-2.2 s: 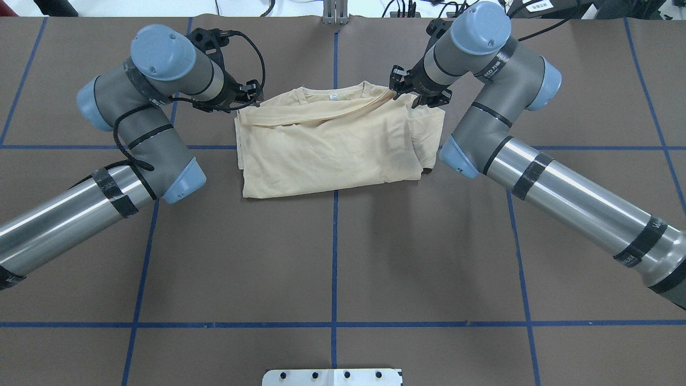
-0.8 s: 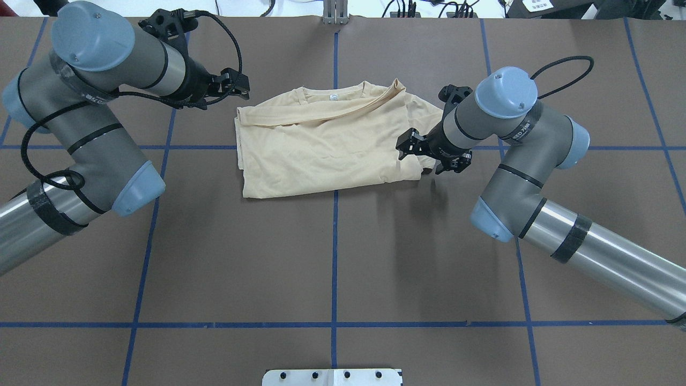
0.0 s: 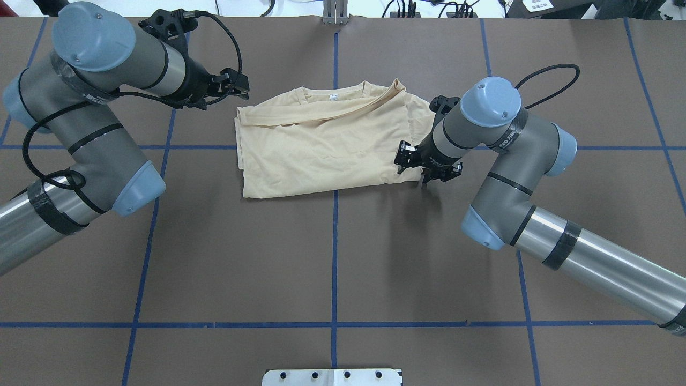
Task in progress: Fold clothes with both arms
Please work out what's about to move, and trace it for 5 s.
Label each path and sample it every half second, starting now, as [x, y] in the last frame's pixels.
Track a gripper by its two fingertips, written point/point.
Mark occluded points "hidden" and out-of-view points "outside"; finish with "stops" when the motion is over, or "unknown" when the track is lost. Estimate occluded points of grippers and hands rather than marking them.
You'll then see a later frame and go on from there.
cream T-shirt: [334, 139] [333, 140] [330, 147] [330, 193] [322, 245] [316, 268] stops
robot's left gripper: [207, 104]/[245, 96] [206, 105]/[244, 96] [205, 105]/[244, 96] [204, 106]/[242, 97] [200, 108]/[239, 99] [200, 109]/[239, 100] [212, 126]/[250, 118] [217, 169]/[253, 162] [219, 185]/[253, 179] [219, 191]/[252, 185] [225, 197]/[252, 193]
robot's right gripper: [398, 169]/[427, 180] [412, 171]/[414, 172] [403, 186]/[405, 187] [365, 254]/[367, 254] [311, 328]/[313, 329] [286, 334]/[304, 342] [304, 237]/[343, 257] [333, 176]/[371, 196] [341, 162]/[379, 181] stops

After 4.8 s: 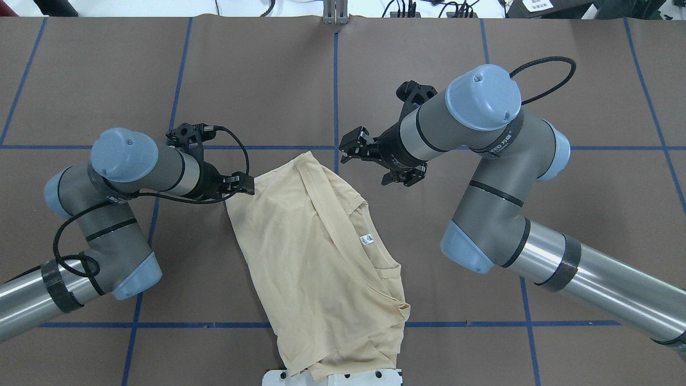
cream T-shirt: [316, 268] [317, 268] [318, 268] [321, 264] [322, 246] [315, 214] [310, 189] [305, 181] [301, 175] stops
robot's left gripper: [222, 195]/[252, 191] [237, 196]/[246, 195] [246, 195]/[247, 195] [262, 182]/[264, 181] [280, 140]/[282, 139] [297, 108]/[298, 108] [276, 85]/[278, 84] [242, 61]/[261, 54] [191, 61]/[225, 52] [176, 69]/[211, 60] [172, 72]/[206, 64]
robot's right gripper: [344, 160]/[381, 180] [345, 159]/[382, 178] [347, 158]/[384, 178] [355, 155]/[392, 175] [365, 154]/[400, 173] [369, 151]/[404, 171] [369, 149]/[405, 169] [364, 151]/[400, 169] [356, 168]/[395, 171] [332, 204]/[369, 194] [336, 208]/[366, 196]

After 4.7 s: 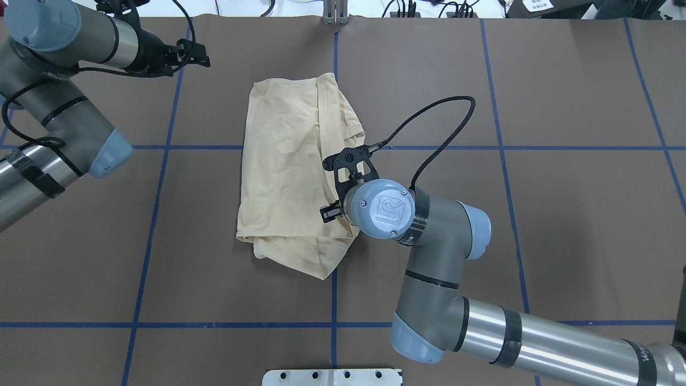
robot's right gripper: [334, 207]/[365, 196] [335, 210]/[366, 197] [341, 213]/[370, 200] [347, 214]/[375, 202] [369, 205]/[397, 193] [383, 191]/[411, 180] [340, 160]/[368, 149] [325, 149]/[343, 142] [323, 150]/[337, 145] [323, 155]/[337, 149] [323, 158]/[336, 153]

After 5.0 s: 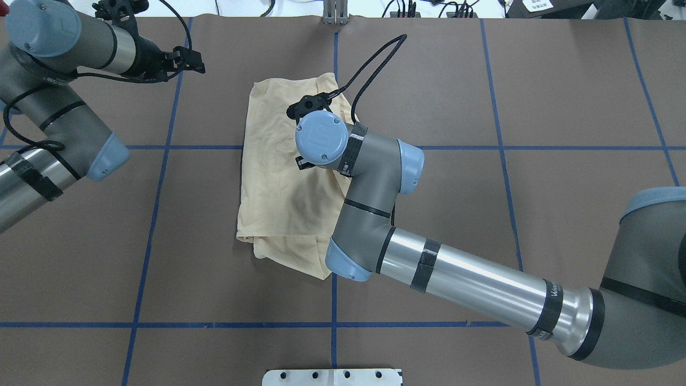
robot's right gripper: [323, 158]/[336, 153] [330, 155]/[330, 155] [330, 155]/[331, 154] [342, 155]/[342, 155] [348, 153]/[348, 153] [360, 152]/[361, 152] [365, 152]/[365, 152] [358, 146]/[375, 140] [342, 130]/[378, 119] [328, 115]/[363, 104] [326, 114]/[360, 103]

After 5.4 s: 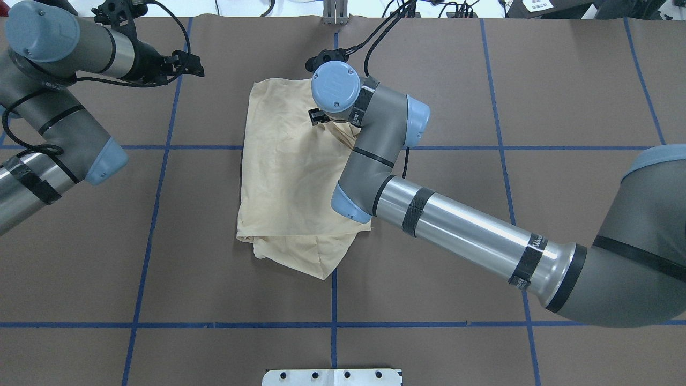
robot's right gripper: [327, 118]/[361, 107] [328, 123]/[362, 112] [331, 123]/[364, 111] [340, 120]/[373, 108] [366, 110]/[398, 97] [375, 92]/[408, 77] [344, 79]/[377, 64] [326, 87]/[358, 70] [326, 96]/[356, 79] [331, 95]/[362, 78] [352, 78]/[383, 62]

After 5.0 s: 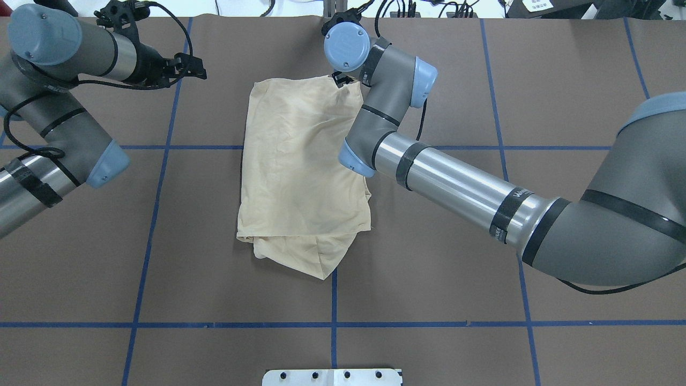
robot's left gripper: [170, 83]/[204, 75] [171, 82]/[205, 75] [176, 92]/[209, 81] [199, 127]/[231, 109] [230, 197]/[264, 180] [233, 227]/[266, 211] [235, 239]/[268, 223] [235, 241]/[266, 226] [250, 238]/[259, 234] [256, 241]/[258, 240] [256, 241]/[258, 240]
robot's right gripper: [352, 79]/[382, 62] [359, 60]/[392, 45] [357, 64]/[393, 52] [362, 92]/[401, 93] [374, 126]/[413, 137] [367, 144]/[407, 161] [366, 145]/[406, 163] [366, 145]/[405, 163] [365, 145]/[405, 163] [356, 161]/[395, 180] [330, 207]/[368, 227]

